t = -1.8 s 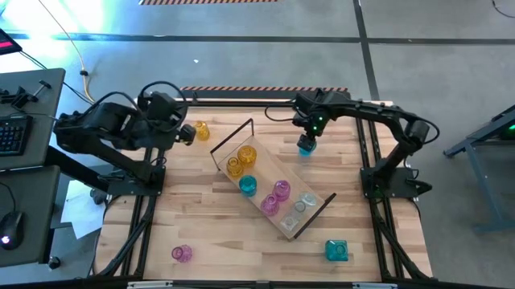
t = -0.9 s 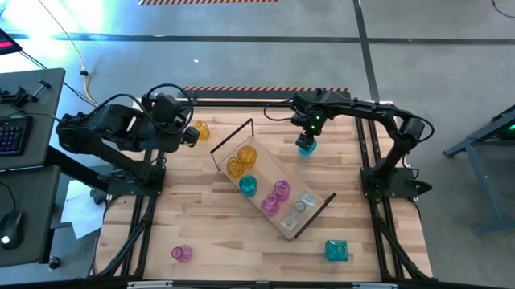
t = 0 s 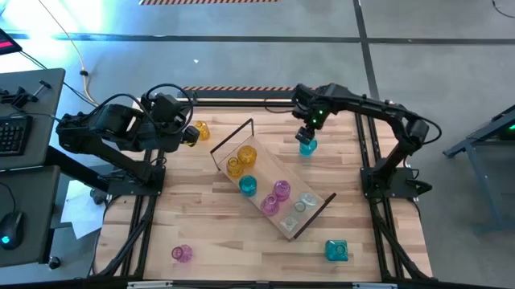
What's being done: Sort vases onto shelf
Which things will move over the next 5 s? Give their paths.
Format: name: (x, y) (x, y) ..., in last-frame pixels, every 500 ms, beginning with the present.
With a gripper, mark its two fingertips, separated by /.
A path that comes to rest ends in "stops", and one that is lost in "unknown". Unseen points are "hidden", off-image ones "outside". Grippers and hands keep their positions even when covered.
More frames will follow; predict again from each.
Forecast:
round teal bottle vase: (307, 146) (307, 146) (308, 147) (308, 148) (309, 149) (302, 148) (296, 148) (289, 153) (283, 163) (278, 168) (275, 169)
robot's right gripper: (303, 138)/(308, 131) (307, 151)/(312, 144) (306, 151)/(311, 144) (301, 147)/(306, 140) (304, 155)/(309, 148) (306, 151)/(308, 147) (298, 146)/(298, 146) (294, 150)/(294, 150) (288, 161)/(288, 161) (282, 165)/(282, 164) (279, 167)/(279, 166)

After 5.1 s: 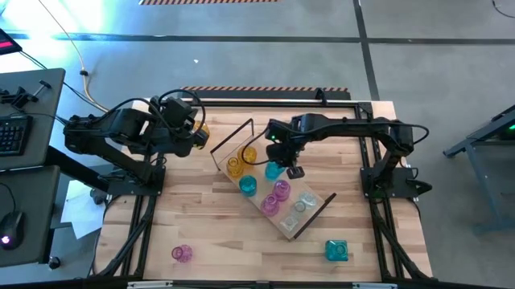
round teal bottle vase: (274, 169) (273, 168) (275, 168) (275, 167) (275, 167) (275, 167) (274, 168) (271, 171) (267, 174) stops
robot's left gripper: (197, 110)/(197, 110) (197, 109)/(197, 109) (197, 109)/(197, 109) (197, 109)/(197, 109) (192, 110)/(193, 110) (192, 113)/(192, 113) (195, 114)/(195, 114) (195, 116)/(195, 116) (196, 116)/(196, 116) (196, 116)/(196, 116) (195, 123)/(195, 123)
robot's right gripper: (278, 167)/(278, 166) (277, 170)/(275, 165) (278, 170)/(276, 165) (274, 150)/(274, 147) (292, 148)/(292, 148) (297, 153)/(297, 153) (287, 156)/(287, 156) (277, 164)/(277, 164) (272, 167)/(272, 167) (270, 167)/(270, 167) (269, 142)/(269, 142)

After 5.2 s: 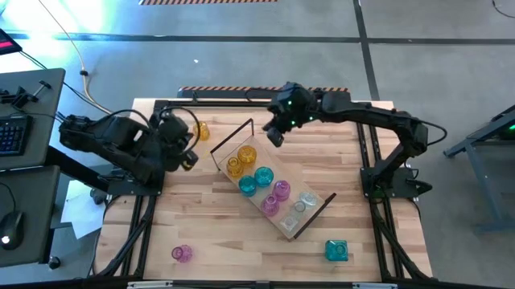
ribbed pink vase: (182, 254) (182, 254) (182, 254) (182, 254) (182, 254) (182, 254) (182, 254) (185, 256) (186, 255) (198, 242) (222, 207)
robot's left gripper: (193, 134)/(193, 134) (200, 158)/(200, 158) (196, 207)/(196, 207) (184, 238)/(184, 238) (175, 253)/(175, 253) (173, 252)/(174, 256) (173, 245)/(176, 254) (179, 250)/(181, 258) (182, 254)/(182, 255) (193, 243)/(193, 244) (209, 207)/(210, 209)
robot's right gripper: (263, 130)/(263, 130) (263, 123)/(263, 123) (275, 134)/(275, 134) (279, 137)/(279, 137) (279, 139)/(279, 139) (278, 145)/(278, 145) (278, 147)/(278, 147) (278, 147)/(278, 147) (278, 147)/(278, 147) (283, 147)/(283, 147) (300, 135)/(300, 135)

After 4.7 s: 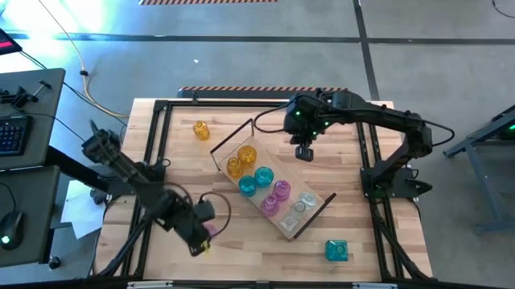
ribbed pink vase: (208, 232) (235, 185) (263, 137) (270, 147) (273, 149) (273, 151) (271, 155) (271, 157) (271, 158) stops
robot's left gripper: (201, 232)/(201, 233) (222, 179)/(222, 181) (253, 136)/(254, 137) (265, 142)/(265, 143) (267, 143)/(267, 144) (269, 146)/(269, 147) (267, 149)/(268, 150) (268, 149)/(268, 150) (268, 151)/(268, 152) (267, 152)/(268, 153) (267, 155)/(267, 156)
robot's right gripper: (290, 143)/(290, 143) (308, 134)/(308, 134) (311, 133)/(311, 133) (303, 140)/(303, 140) (287, 147)/(287, 147) (289, 148)/(289, 148) (285, 152)/(285, 152) (280, 152)/(280, 152) (279, 155)/(279, 155) (279, 160)/(279, 160) (278, 163)/(278, 163)

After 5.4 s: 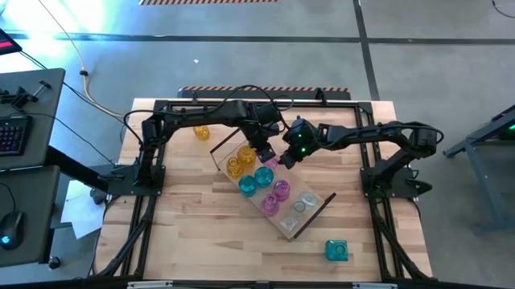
robot's left gripper: (267, 154)/(269, 156) (267, 155)/(269, 158) (267, 156)/(269, 159) (268, 156)/(270, 159) (272, 153)/(274, 156) (273, 146)/(275, 150) (266, 110)/(268, 114) (234, 94)/(238, 99) (199, 101)/(203, 105) (196, 112)/(200, 116) (195, 110)/(199, 114)
robot's right gripper: (277, 163)/(277, 163) (277, 163)/(277, 163) (277, 162)/(277, 162) (277, 162)/(277, 162) (277, 163)/(277, 163) (278, 161)/(278, 161) (278, 147)/(278, 147) (279, 142)/(279, 142) (271, 145)/(271, 145) (275, 154)/(275, 154) (269, 153)/(269, 153)

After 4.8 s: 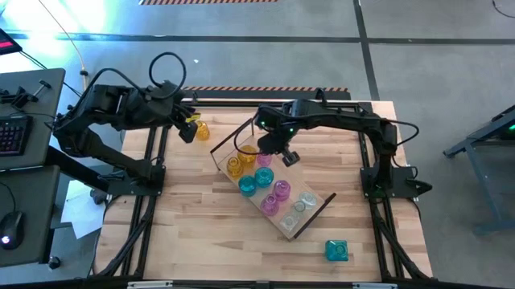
round teal bottle vase: (264, 177) (264, 177) (264, 177) (264, 177) (264, 180) (259, 194) (248, 215) (237, 237) (248, 244) (261, 245) (264, 246)
round teal bottle vase: (248, 185) (248, 185) (248, 185) (248, 185) (247, 186) (240, 191) (223, 203) (207, 214) (195, 204) (189, 197) (190, 201)
ribbed pink vase: (264, 157) (264, 157) (264, 157) (264, 157) (267, 161) (270, 167) stops
round pink vase: (270, 206) (270, 206) (270, 206) (270, 206) (270, 206) (271, 207) (272, 212) (273, 216) stops
robot's left gripper: (195, 110)/(200, 114) (195, 109)/(199, 114) (195, 110)/(199, 114) (195, 110)/(199, 114) (195, 111)/(200, 115) (196, 114)/(200, 119) (196, 113)/(200, 117) (213, 139)/(216, 144) (224, 162)/(227, 167) (230, 178)/(233, 184) (224, 184)/(227, 190)
robot's right gripper: (269, 152)/(269, 152) (268, 154)/(265, 149) (269, 160)/(264, 153) (267, 158)/(265, 154) (273, 156)/(273, 156) (278, 164)/(278, 163) (278, 154)/(278, 154) (278, 151)/(278, 151) (281, 156)/(281, 156) stops

